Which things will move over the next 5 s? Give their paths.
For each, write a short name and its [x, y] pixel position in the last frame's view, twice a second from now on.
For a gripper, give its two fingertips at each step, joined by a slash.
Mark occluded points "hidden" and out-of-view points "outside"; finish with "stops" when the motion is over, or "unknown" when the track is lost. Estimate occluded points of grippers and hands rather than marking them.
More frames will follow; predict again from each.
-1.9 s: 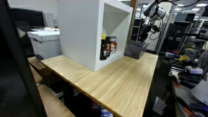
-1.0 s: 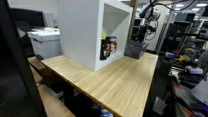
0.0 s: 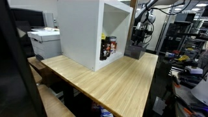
purple bowl: [135, 49] [135, 49] [135, 49] [135, 49] [135, 49] [135, 49] [135, 48] [136, 48] [136, 46] [137, 45] [138, 44]
red bowl: [135, 51] [135, 51] [135, 51] [135, 51] [135, 51] [135, 51] [135, 50] [136, 49] [136, 48] [136, 47] [137, 46]
gripper: [137, 46]/[133, 45] [136, 47]/[133, 46] [135, 48]/[134, 47] [134, 48]/[134, 48] [135, 48]/[134, 48] [135, 48]/[135, 48] [137, 48]/[136, 48] [138, 48]/[138, 48] [140, 45]/[139, 45] [140, 44]/[140, 44] [141, 43]/[141, 43]

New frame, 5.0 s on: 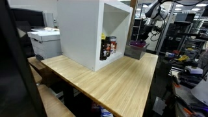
purple bowl: [138, 44] [139, 43] [139, 43] [139, 43] [139, 43] [139, 43] [140, 42] [141, 40] [143, 38] [144, 36] [146, 33]
red bowl: [137, 46] [139, 45] [139, 45] [139, 45] [139, 45] [139, 45] [140, 44] [141, 42] [143, 39] [144, 38] [146, 35]
gripper: [141, 43]/[141, 43] [143, 43]/[142, 43] [143, 42]/[143, 42] [143, 42]/[143, 42] [143, 42]/[143, 42] [143, 42]/[142, 42] [143, 42]/[143, 42] [145, 39]/[145, 39] [147, 37]/[147, 37] [148, 35]/[148, 35] [150, 32]/[150, 32]

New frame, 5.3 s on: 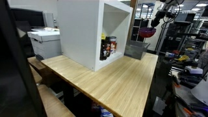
purple bowl: [147, 32] [149, 28] [149, 25] [149, 23] [148, 20] [148, 18] [147, 16] [147, 14] stops
red bowl: [147, 33] [148, 30] [149, 28] [148, 25] [148, 22] [147, 20] [147, 18] [147, 16] stops
gripper: [151, 30]/[150, 30] [152, 27]/[152, 27] [153, 24]/[152, 24] [153, 21]/[153, 21] [152, 18]/[151, 18] [151, 17]/[150, 17] [151, 14]/[150, 14] [150, 12]/[150, 12] stops

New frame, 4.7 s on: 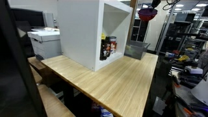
purple bowl: [148, 14] [148, 14] [147, 14] [146, 12] [145, 9] [143, 6] [141, 2] [138, 1] [137, 0] [135, 0] hidden
red bowl: [147, 16] [147, 16] [146, 16] [145, 14] [144, 11] [143, 8] [141, 5] [138, 4] [136, 3] [135, 1] [133, 1]
gripper: [151, 12]/[150, 12] [151, 12]/[150, 12] [150, 12]/[150, 12] [149, 10]/[148, 10] [149, 7]/[148, 7] [147, 4]/[146, 4] [145, 0]/[144, 0] outside outside outside outside

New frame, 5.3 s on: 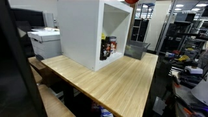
red bowl: [132, 0] [131, 1] [129, 1] [128, 2] [127, 1] [126, 1] [125, 1] [124, 0] stops

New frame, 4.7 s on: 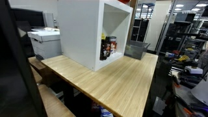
red bowl: [124, 0] [123, 0] [122, 0] [121, 0] stops

